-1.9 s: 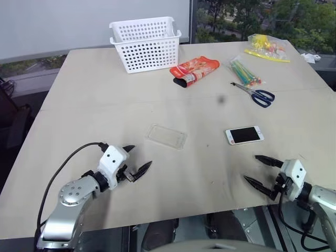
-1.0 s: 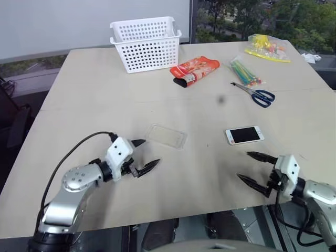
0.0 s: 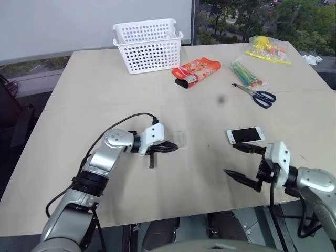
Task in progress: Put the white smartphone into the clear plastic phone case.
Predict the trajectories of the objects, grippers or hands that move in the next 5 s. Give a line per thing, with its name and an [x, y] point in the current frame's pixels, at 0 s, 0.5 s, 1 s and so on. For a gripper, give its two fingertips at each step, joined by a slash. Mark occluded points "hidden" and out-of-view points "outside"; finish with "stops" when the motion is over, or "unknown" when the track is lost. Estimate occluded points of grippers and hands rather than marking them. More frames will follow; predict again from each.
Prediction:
white smartphone: [245, 135] [245, 135] [244, 137] [244, 141] [244, 145] [240, 144] [227, 144] [204, 146] [191, 147] [191, 148] [193, 151]
clear plastic phone case: [168, 139] [186, 149] [189, 152] [188, 152] [187, 153] [183, 152] [181, 152] [183, 153] [185, 152] [184, 152] [187, 154]
left gripper: [178, 146]/[178, 149] [204, 154]/[206, 168] [204, 151]/[207, 172] [196, 149]/[200, 170] [187, 147]/[193, 169] [186, 145]/[191, 167] [183, 142]/[187, 159] [181, 140]/[182, 147] [178, 148]/[178, 150] [180, 151]/[180, 153] [184, 153]/[184, 155]
right gripper: [233, 145]/[223, 170] [254, 129]/[243, 150] [256, 129]/[248, 149] [254, 134]/[250, 153] [253, 139]/[252, 157] [249, 140]/[246, 157] [236, 139]/[234, 155] [211, 137]/[215, 155] [198, 136]/[205, 154] [196, 136]/[204, 154] [199, 138]/[206, 156]

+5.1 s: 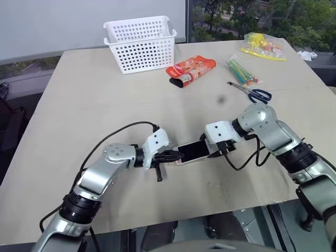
white smartphone: [193, 151] [195, 155] [195, 154] [193, 153] [190, 150] [188, 148] [188, 147] [188, 144] [188, 143] [188, 144] [185, 144]
clear plastic phone case: [187, 154] [188, 156] [189, 156] [187, 155] [187, 152] [187, 150] [187, 148] [187, 145] [187, 145] [187, 145] [184, 146]
left gripper: [184, 154]/[184, 156] [184, 148]/[184, 150] [180, 146]/[180, 148] [161, 146]/[161, 148] [163, 154]/[163, 156] [172, 150]/[172, 152] [184, 149]/[184, 151] [190, 153]/[190, 155] [187, 151]/[187, 153] [185, 145]/[185, 147] [183, 144]/[183, 147]
right gripper: [200, 139]/[207, 157] [203, 140]/[209, 164] [217, 131]/[218, 149] [219, 149]/[219, 151] [209, 148]/[209, 150] [212, 138]/[212, 140] [218, 130]/[218, 132] [213, 132]/[213, 134] [212, 134]/[212, 136] [210, 134]/[210, 136] [203, 133]/[203, 135]

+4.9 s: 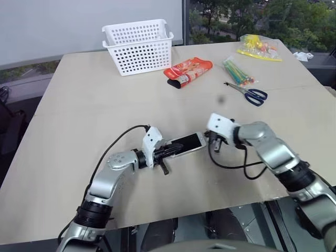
white smartphone: [186, 144] [181, 146] [183, 146] [186, 148] [189, 149] [190, 152] [192, 150] [189, 148] [190, 146] [188, 145] [180, 148]
clear plastic phone case: [185, 145] [180, 147] [182, 147] [185, 149] [188, 150] [189, 153] [191, 151] [187, 149] [189, 147] [187, 146] [180, 150]
left gripper: [183, 145]/[183, 147] [180, 143]/[180, 145] [181, 147]/[181, 149] [180, 153]/[180, 155] [179, 157]/[179, 159] [181, 152]/[181, 154] [180, 150]/[180, 152] [159, 154]/[159, 155] [168, 152]/[168, 153] [169, 150]/[169, 152] [161, 146]/[161, 147]
right gripper: [204, 133]/[204, 135] [196, 132]/[196, 134] [191, 134]/[191, 136] [191, 139]/[191, 141] [194, 140]/[194, 143] [200, 141]/[200, 143] [220, 135]/[220, 137] [217, 134]/[217, 136] [210, 137]/[210, 139] [205, 137]/[205, 139] [198, 140]/[198, 142]

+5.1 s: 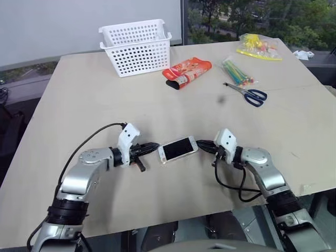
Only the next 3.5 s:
white smartphone: [178, 149] [174, 153] [173, 153] [174, 153] [173, 153] [172, 154] [170, 156] [167, 157]
clear plastic phone case: [178, 151] [174, 154] [173, 154] [174, 154] [173, 154] [172, 155] [170, 157] [167, 159]
left gripper: [160, 144]/[160, 146] [165, 139]/[165, 140] [177, 149]/[177, 151] [176, 149]/[176, 151] [175, 149]/[175, 151] [175, 150]/[175, 152] [174, 152]/[174, 154] [173, 153]/[173, 155]
right gripper: [196, 141]/[196, 143] [195, 141]/[195, 143] [192, 136]/[191, 138] [190, 138]/[190, 140] [187, 134]/[187, 136] [186, 140]/[186, 143] [185, 145]/[185, 147] [181, 147]/[181, 149]

